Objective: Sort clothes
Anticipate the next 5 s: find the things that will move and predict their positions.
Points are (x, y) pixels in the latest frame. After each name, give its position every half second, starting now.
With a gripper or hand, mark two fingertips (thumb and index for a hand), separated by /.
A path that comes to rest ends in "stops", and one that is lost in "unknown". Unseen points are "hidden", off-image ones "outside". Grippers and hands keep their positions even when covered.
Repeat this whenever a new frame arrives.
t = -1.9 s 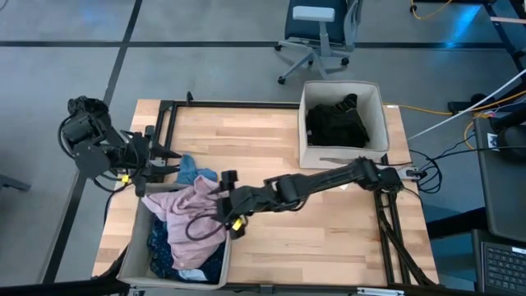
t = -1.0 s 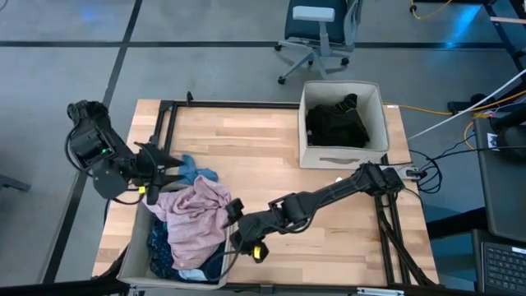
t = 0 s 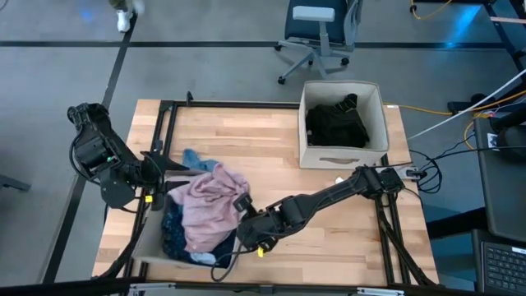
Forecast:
grey fabric bin: (190, 220) (228, 198) (253, 200) (259, 205) (256, 203) (250, 203) (245, 202) (235, 206) (223, 211) (211, 217) (211, 217)
blue sock: (206, 168) (256, 153) (284, 155) (285, 156) (284, 155) (282, 155) (280, 155) (277, 157) (272, 160) (267, 164) (267, 164)
blue sock: (192, 162) (245, 142) (275, 143) (276, 145) (276, 145) (275, 144) (273, 143) (274, 145) (277, 148) stops
pink garment: (209, 205) (250, 189) (274, 195) (280, 199) (276, 197) (268, 195) (260, 192) (249, 195) (236, 200) (222, 205) (222, 205)
human hand: outside outside (59, 87)/(65, 92) (46, 138)/(50, 143) outside outside outside outside outside outside outside
robot's left gripper: (189, 170)/(190, 182) (189, 170)/(190, 182) (189, 173)/(189, 184) (189, 173)/(189, 184) (198, 170)/(200, 181) (223, 178)/(225, 188) (211, 200)/(212, 210) (192, 224)/(193, 235) (172, 239)/(173, 250) (184, 229)/(184, 240) (196, 218)/(195, 229)
robot's right gripper: (240, 222)/(240, 221) (274, 221)/(274, 221) (293, 236)/(293, 236) (290, 233)/(290, 230) (293, 242)/(294, 229) (293, 237)/(295, 223) (288, 226)/(289, 216) (268, 218)/(268, 208) (239, 212)/(238, 202) (278, 210)/(279, 198) (294, 195)/(295, 186)

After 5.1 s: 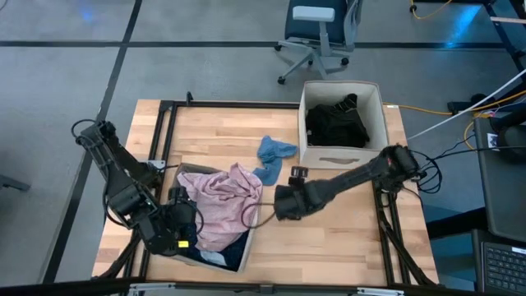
blue sock: (267, 164) (267, 163) (267, 162) (265, 160) (261, 157) (250, 178) (229, 216) (222, 226) (225, 231) (229, 236) (229, 239)
blue sock: (279, 151) (279, 152) (279, 152) (279, 153) (279, 156) (278, 161) stops
human hand: outside outside outside outside (59, 243)/(55, 257) (76, 126)/(80, 137) (105, 33)/(108, 44) (122, 4)/(127, 15) outside outside outside
robot's left gripper: (196, 218)/(195, 230) (196, 217)/(196, 228) (197, 215)/(197, 227) (192, 207)/(193, 219) (191, 202)/(192, 214) (191, 202)/(192, 213) (192, 201)/(193, 213) (192, 202)/(193, 213) (210, 181)/(213, 193) (222, 185)/(225, 194) (209, 191)/(212, 199)
robot's right gripper: (289, 193)/(291, 184) (268, 174)/(270, 166) (266, 169)/(267, 169) (273, 158)/(273, 157) (268, 137)/(268, 137) (252, 166)/(252, 166) (226, 204)/(226, 203) (232, 224)/(230, 210) (260, 212)/(260, 190) (276, 196)/(280, 176) (276, 186)/(281, 168)

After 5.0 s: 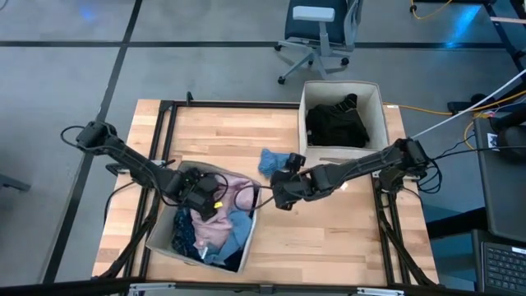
grey fabric bin: (204, 217) (199, 228) (199, 228) (199, 228) (198, 225) (192, 210) (189, 206) stops
blue sock: (229, 239) (219, 253) (219, 253) (219, 253) (219, 250) (217, 233) (216, 226) stops
blue sock: (278, 162) (278, 162) (276, 162) (273, 162) (268, 162) (253, 167) (227, 187) (215, 198) (213, 206) (211, 210) (211, 210)
pink garment: (220, 210) (216, 219) (216, 219) (216, 219) (215, 216) (208, 203) (204, 200) stops
robot's left gripper: (209, 191)/(212, 199) (207, 191)/(210, 200) (202, 182)/(205, 191) (202, 182)/(205, 191) (205, 181)/(207, 190) (181, 162)/(188, 169) (173, 172)/(179, 179) (179, 167)/(182, 177) (186, 153)/(188, 164) (189, 154)/(191, 165) (186, 153)/(186, 158)
robot's right gripper: (276, 186)/(281, 168) (270, 175)/(276, 159) (266, 175)/(272, 160) (268, 172)/(271, 166) (268, 165)/(268, 163) (257, 169)/(257, 167) (233, 198)/(233, 197) (211, 189)/(211, 187) (207, 202)/(206, 192) (238, 198)/(238, 177) (289, 187)/(290, 177)

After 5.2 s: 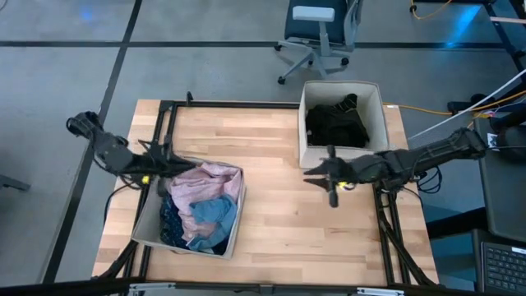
grey fabric bin: (189, 206) (189, 206) (189, 206) (189, 214) (187, 220) (187, 220) (184, 239) stops
blue sock: (215, 226) (215, 226) (215, 226) (214, 233) (211, 239) (211, 240) (215, 256) stops
blue sock: (211, 210) (211, 210) (211, 210) (210, 217) (209, 223) (210, 224) (208, 239) stops
pink garment: (202, 200) (202, 200) (202, 200) (201, 205) (200, 210) (201, 210) (194, 229) stops
robot's left gripper: (195, 164)/(195, 165) (197, 141)/(197, 141) (193, 141)/(193, 141) (196, 138)/(196, 138) (201, 157)/(201, 157) (194, 132)/(194, 132) (207, 162)/(207, 162) stops
robot's right gripper: (302, 181)/(302, 175) (313, 182)/(313, 182) (313, 184)/(313, 184) (313, 185)/(313, 184) (314, 187)/(314, 187) (314, 187)/(314, 187) (314, 187)/(314, 187) (314, 187)/(313, 187) (323, 188)/(323, 188) (329, 184)/(329, 184) (330, 180)/(330, 179)

